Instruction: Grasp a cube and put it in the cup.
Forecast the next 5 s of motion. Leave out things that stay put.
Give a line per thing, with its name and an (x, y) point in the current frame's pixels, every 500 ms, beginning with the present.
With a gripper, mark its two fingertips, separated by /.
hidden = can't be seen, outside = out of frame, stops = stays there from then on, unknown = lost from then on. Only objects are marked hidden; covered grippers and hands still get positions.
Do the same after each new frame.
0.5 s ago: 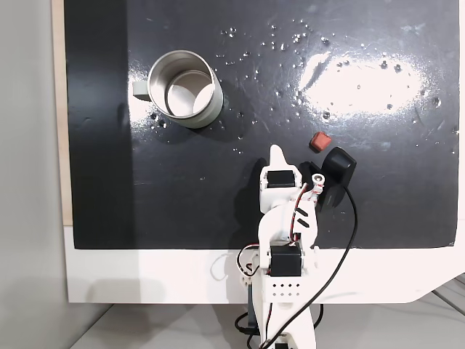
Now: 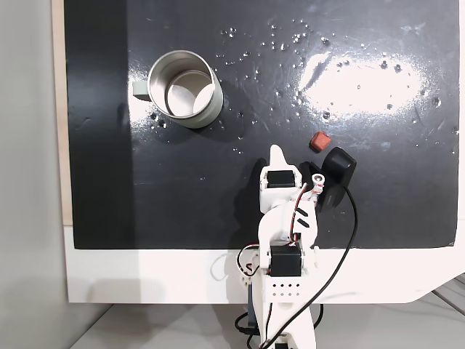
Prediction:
gripper: (280, 148)/(280, 148) (285, 142)/(285, 142) (307, 118)/(307, 118) (327, 127)/(327, 127) (334, 128)/(334, 128) (333, 133)/(340, 124) (330, 141)/(348, 114) (327, 152)/(344, 125) (317, 151)/(333, 121) (317, 158)/(332, 129) (317, 154)/(324, 139)

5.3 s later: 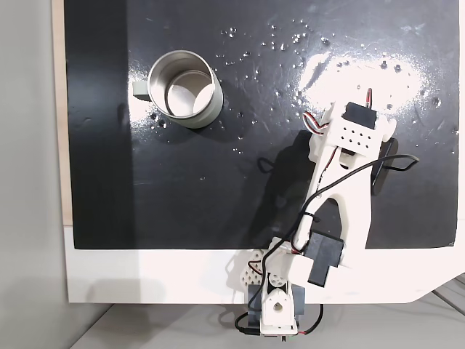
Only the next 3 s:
gripper: (316, 154)/(321, 145) (314, 146)/(318, 136) (314, 138)/(318, 126) (286, 102)/(287, 89) (230, 71)/(228, 60) (189, 77)/(184, 67) (178, 87)/(171, 75)

